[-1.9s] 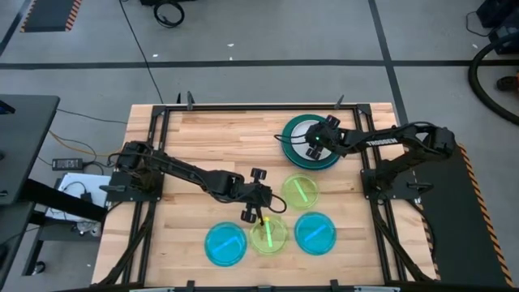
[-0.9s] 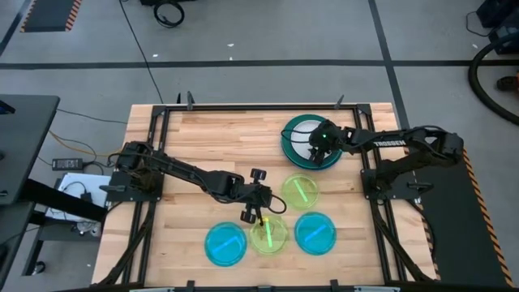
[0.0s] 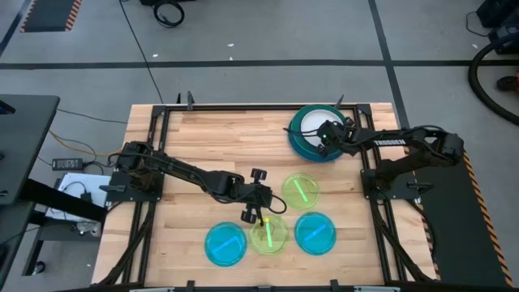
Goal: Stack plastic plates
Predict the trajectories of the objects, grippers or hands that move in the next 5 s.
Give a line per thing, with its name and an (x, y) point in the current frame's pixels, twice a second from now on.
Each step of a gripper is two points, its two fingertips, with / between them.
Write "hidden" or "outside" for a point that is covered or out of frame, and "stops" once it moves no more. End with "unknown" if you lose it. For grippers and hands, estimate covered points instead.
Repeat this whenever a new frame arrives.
large dark green plate: (317, 133) (314, 142) (314, 144) (313, 146) stops
white plate: (322, 129) (312, 147) (314, 147) (315, 148) (315, 148) (311, 148) (308, 148) stops
robot's left gripper: (269, 195)/(268, 199) (268, 196)/(268, 200) (268, 196)/(268, 200) (268, 197)/(267, 200) (268, 196)/(267, 200) (268, 197)/(267, 200) (271, 189)/(271, 193) (276, 164)/(276, 168) (283, 158)/(282, 164) (287, 156)/(284, 163) (287, 155)/(284, 161)
robot's right gripper: (327, 136)/(333, 130) (310, 164)/(313, 158) (308, 162)/(312, 156) (321, 138)/(326, 131) (320, 140)/(324, 137) (322, 135)/(322, 134) (319, 135)/(320, 134) stops

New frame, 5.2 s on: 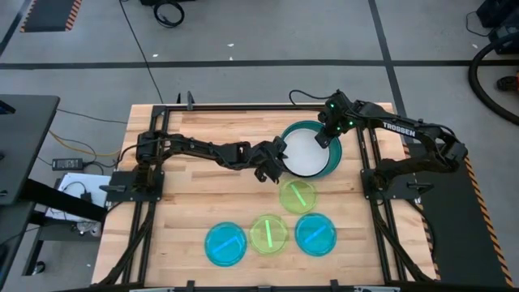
robot's left gripper: (287, 156)/(284, 162) (289, 151)/(285, 157) (290, 148)/(287, 154) (289, 145)/(286, 155) (279, 171)/(275, 181) (262, 196)/(258, 206) (256, 205)/(255, 215) (245, 216)/(244, 227) (228, 237)/(228, 247) (239, 249)/(241, 261) (236, 260)/(238, 272)
robot's right gripper: (317, 137)/(318, 137) (316, 138)/(317, 137) (319, 134)/(320, 134) (320, 133)/(321, 132) (325, 129)/(326, 129) (326, 130)/(330, 127) (307, 143)/(310, 138) (300, 168)/(302, 162) (297, 171)/(299, 164) (294, 173)/(296, 166) (295, 178)/(297, 170)

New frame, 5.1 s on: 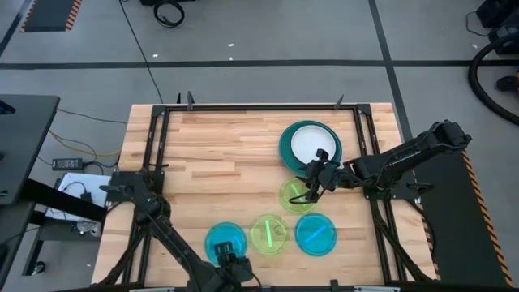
translucent blue plate: (225, 244) (225, 244) (225, 244) (225, 244) (222, 242) (234, 227) (258, 191) (283, 155) (305, 152) (317, 148) (315, 147)
robot's left gripper: (235, 262)/(237, 274) (218, 270)/(219, 282) (212, 260)/(212, 271) (214, 261)/(213, 266) (213, 263)/(213, 264) (225, 254)/(225, 254) (249, 212)/(249, 213) (269, 169)/(269, 169) (290, 157)/(289, 157) (300, 151)/(300, 152) (298, 153)/(297, 155)
robot's right gripper: (296, 177)/(298, 170) (296, 173)/(299, 166) (296, 173)/(299, 166) (296, 174)/(298, 167) (296, 174)/(298, 167) (299, 183)/(300, 176) (309, 192)/(311, 185) (317, 182)/(320, 175) (320, 175)/(323, 169) stops

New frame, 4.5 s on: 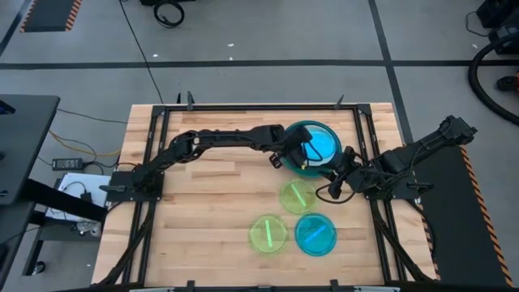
translucent lime green plate: (268, 234) (268, 234) (268, 234) (268, 234) (268, 234) (268, 234) (266, 233) (284, 198) (299, 170) (307, 155) (313, 144)
robot's left gripper: (300, 151)/(300, 152) (298, 153)/(297, 155) (294, 160)/(289, 165) (273, 196)/(271, 203) (266, 208)/(266, 214) (261, 215)/(262, 221) (261, 215)/(261, 215) (273, 186)/(273, 186) (292, 140)/(292, 140) (295, 130)/(295, 130) (296, 137)/(298, 139)

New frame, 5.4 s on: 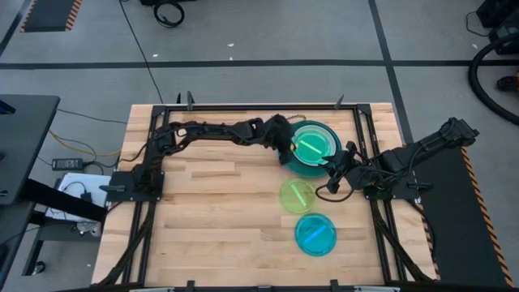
translucent lime green plate: (298, 196) (298, 196) (298, 196) (298, 196) (298, 196) (298, 195) (300, 195) (310, 182) (314, 155) (312, 146) (311, 144)
robot's left gripper: (293, 143)/(296, 149) (282, 186)/(278, 191) (284, 200)/(279, 203) (284, 200)/(279, 202) (281, 201)/(280, 201) (282, 197)/(282, 197) (284, 197)/(284, 197) (293, 187)/(293, 187) (295, 164)/(295, 164) (299, 152)/(299, 152) (296, 153)/(293, 159)
robot's right gripper: (319, 165)/(322, 158) (319, 165)/(322, 159) (318, 166)/(322, 160) (318, 167)/(321, 161) (318, 167)/(321, 161) (318, 167)/(321, 161) (321, 165)/(324, 159) (321, 165)/(324, 159) (321, 161)/(325, 155) (320, 162)/(323, 156) (319, 176)/(321, 170)

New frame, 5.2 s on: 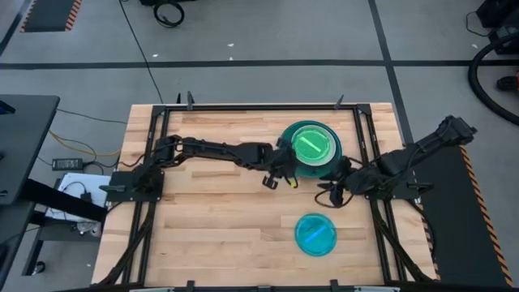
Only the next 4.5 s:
translucent blue plate: (315, 234) (315, 234) (315, 234) (315, 236) (307, 213) (304, 176) (309, 149) (312, 143) stops
robot's left gripper: (289, 161)/(287, 167) (276, 184)/(273, 191) (266, 193)/(263, 200) (251, 186)/(250, 194) (254, 190)/(253, 198) (242, 178)/(243, 186) (230, 166)/(232, 174) (221, 163)/(223, 170) (219, 161)/(221, 168) (210, 157)/(211, 161)
robot's right gripper: (318, 185)/(321, 179) (321, 208)/(324, 203) (327, 221)/(329, 215) (326, 220)/(327, 219) (319, 198)/(319, 198) (318, 165)/(318, 165) (323, 138)/(323, 138) (329, 134)/(330, 134) (323, 137)/(327, 135) (318, 134)/(321, 130)

